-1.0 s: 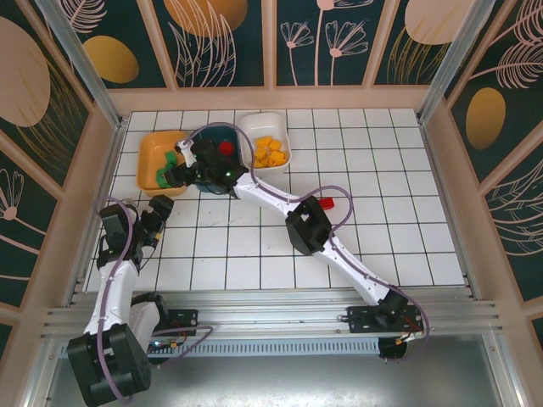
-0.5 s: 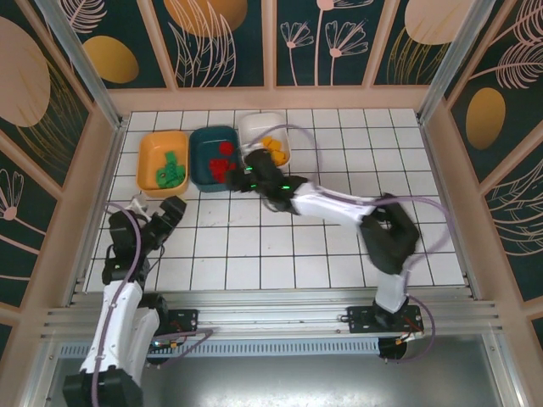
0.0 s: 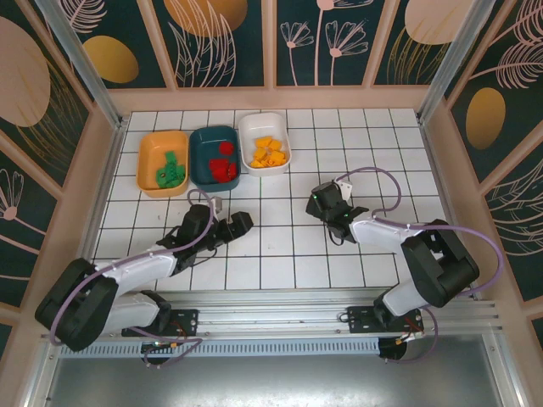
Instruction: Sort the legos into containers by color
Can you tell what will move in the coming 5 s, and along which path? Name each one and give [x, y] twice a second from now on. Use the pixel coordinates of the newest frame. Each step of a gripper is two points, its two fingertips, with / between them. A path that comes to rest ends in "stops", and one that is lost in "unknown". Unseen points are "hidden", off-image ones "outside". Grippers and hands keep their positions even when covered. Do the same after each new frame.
robot's left gripper: [232, 229]/[251, 220] [232, 222]/[251, 212] [229, 224]/[249, 213] [224, 225]/[245, 213] [172, 226]/[186, 206] [181, 234]/[195, 214] [158, 200]/[175, 181] [147, 203]/[162, 183] [134, 201]/[165, 193] [125, 196]/[157, 186] [154, 177]/[184, 174]
robot's right gripper: [317, 202]/[339, 209] [312, 199]/[333, 207] [305, 191]/[325, 197] [306, 201]/[314, 202] [261, 174]/[268, 173] [219, 166]/[236, 162] [256, 165]/[285, 154] [298, 167]/[331, 161] [335, 160]/[369, 162] [349, 161]/[380, 167] [348, 164]/[377, 171]

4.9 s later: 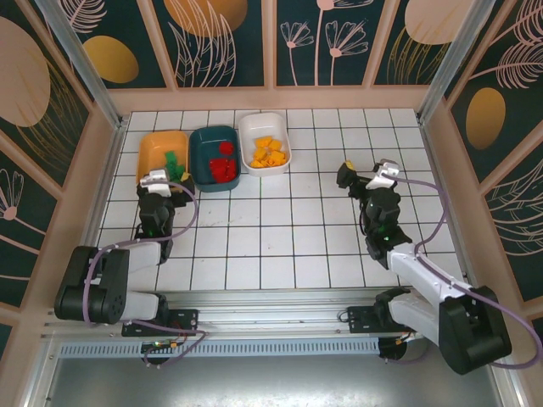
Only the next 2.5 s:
robot's left gripper: [153, 179]/[184, 175] [147, 193]/[178, 188] [142, 199]/[172, 192] [143, 186]/[174, 180] stops
robot's right gripper: [350, 162]/[379, 169] [337, 167]/[367, 168] [346, 173]/[378, 171] [354, 192]/[383, 191] [364, 185]/[392, 187] [364, 185]/[392, 188]

